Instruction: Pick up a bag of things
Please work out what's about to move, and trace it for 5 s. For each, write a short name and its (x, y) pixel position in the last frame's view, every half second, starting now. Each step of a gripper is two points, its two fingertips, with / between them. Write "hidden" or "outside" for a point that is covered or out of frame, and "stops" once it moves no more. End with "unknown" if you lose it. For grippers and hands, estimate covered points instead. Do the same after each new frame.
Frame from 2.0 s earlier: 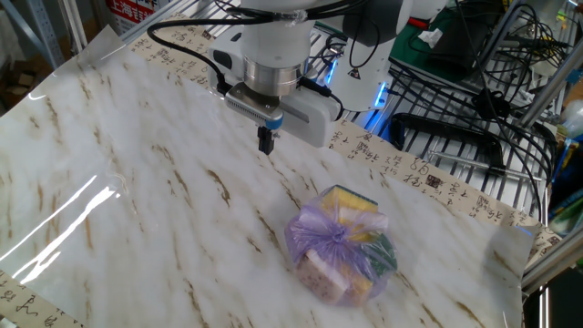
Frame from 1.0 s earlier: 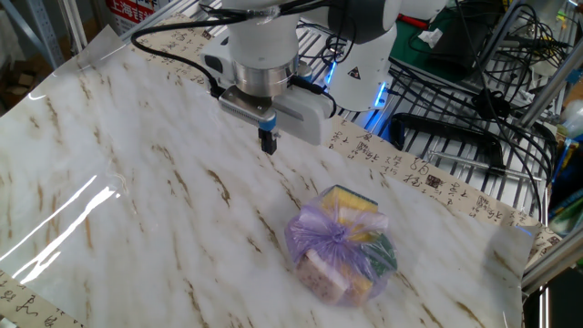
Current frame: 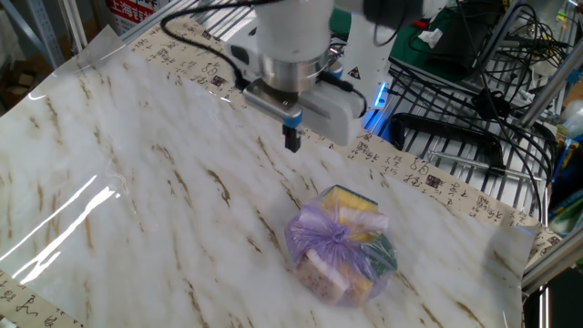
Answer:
gripper: (292, 148)/(292, 148) (300, 140)/(300, 140) (318, 135)/(318, 135) (323, 133)/(323, 133) (312, 153)/(312, 153) (298, 170)/(298, 170) stops

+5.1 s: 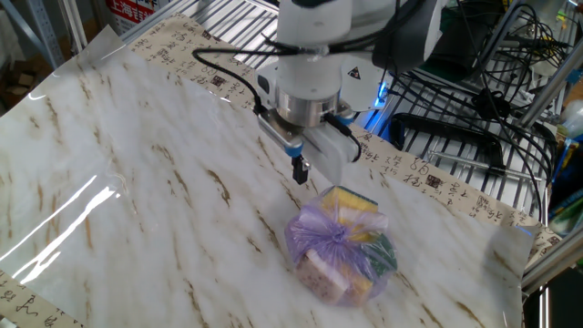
gripper: (299, 178)/(299, 178) (314, 197)/(314, 197) (329, 214)/(329, 214) (333, 222)/(333, 222) (336, 226)/(336, 226) (336, 226)/(336, 226) (336, 226)/(336, 226) (336, 226)/(336, 226) (329, 216)/(356, 250) stops

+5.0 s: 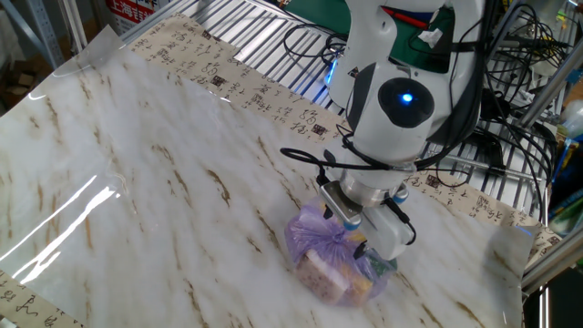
purple plastic bag of sponges: (341, 245) (341, 245) (341, 245) (341, 245) (341, 245) (341, 246) (341, 247) (336, 241) (320, 226) (290, 217) (271, 215)
gripper: (329, 220)/(356, 254) (327, 221)/(354, 255) (326, 223)/(353, 257) (326, 223)/(353, 256) (326, 223)/(353, 256) (326, 223)/(353, 256) (339, 238)/(339, 239) (343, 221)/(343, 221) (328, 200)/(328, 200) (301, 191)/(301, 191) (277, 193)/(277, 193)

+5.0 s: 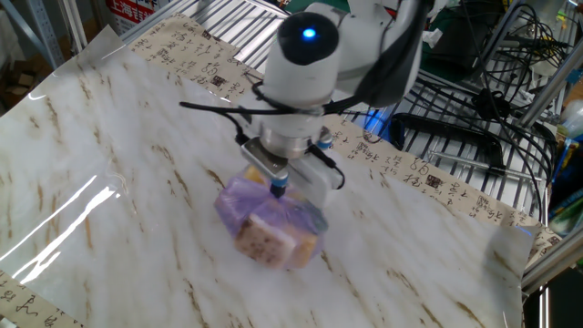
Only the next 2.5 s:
purple plastic bag of sponges: (271, 215) (265, 217) (263, 217) (259, 220) (254, 231) (254, 231)

